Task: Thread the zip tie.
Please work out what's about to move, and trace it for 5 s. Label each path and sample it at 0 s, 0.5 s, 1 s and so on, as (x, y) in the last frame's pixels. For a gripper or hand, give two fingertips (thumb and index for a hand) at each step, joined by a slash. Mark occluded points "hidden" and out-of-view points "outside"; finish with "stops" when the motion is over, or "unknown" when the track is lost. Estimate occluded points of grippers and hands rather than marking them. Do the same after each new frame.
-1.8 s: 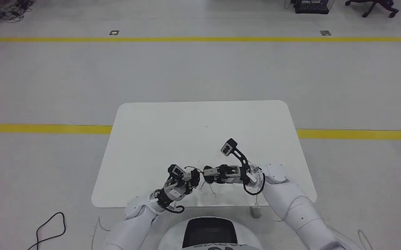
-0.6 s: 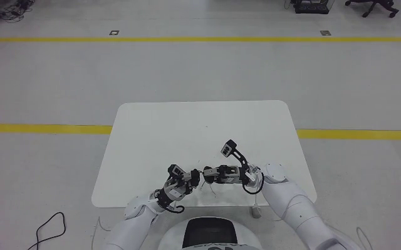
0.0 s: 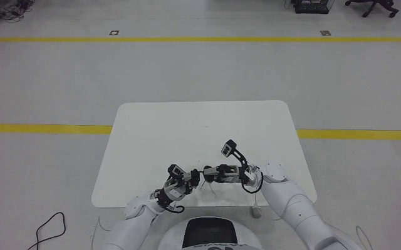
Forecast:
hand on the right: (203, 171)/(206, 171) (203, 171)/(206, 171) (203, 171)/(206, 171) (203, 171)/(206, 171) (203, 171)/(205, 171) (203, 171)/(205, 171) (202, 171)/(205, 171) (202, 171)/(205, 171) (203, 170)/(205, 171) (203, 170)/(205, 171) (208, 164)/(209, 169)
robot's right gripper: (202, 172)/(202, 172) (202, 172)/(202, 172) (202, 172)/(202, 172) (202, 171)/(202, 171) (202, 171)/(202, 171) (202, 171)/(201, 171) (201, 171)/(201, 171) (201, 171)/(201, 171) (201, 171)/(201, 172) (202, 171)/(202, 171) (207, 161)/(204, 172)

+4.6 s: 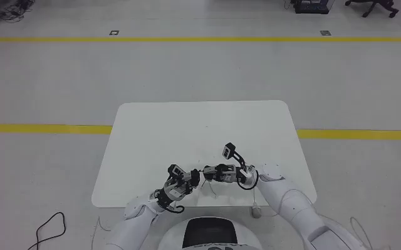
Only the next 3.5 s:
black zip tie: (198, 172) (197, 172) (197, 172) (193, 174) (188, 176) stops
hand on the left: (194, 175)/(197, 172) (192, 175)/(196, 172) (191, 174)/(195, 172) (187, 175)/(190, 172) (181, 176)/(185, 174) stops
hand on the right: (203, 170)/(206, 171) (210, 162)/(210, 169) (216, 154)/(214, 166) (224, 148)/(219, 163) (229, 147)/(223, 161) stops
robot's left gripper: (199, 173)/(199, 173) (199, 173)/(199, 173) (199, 173)/(199, 172) (192, 177)/(192, 177) (187, 177)/(187, 177) stops
robot's right gripper: (202, 170)/(202, 171) (211, 157)/(207, 171) (219, 149)/(211, 169) (228, 147)/(219, 163) (231, 145)/(221, 162) stops

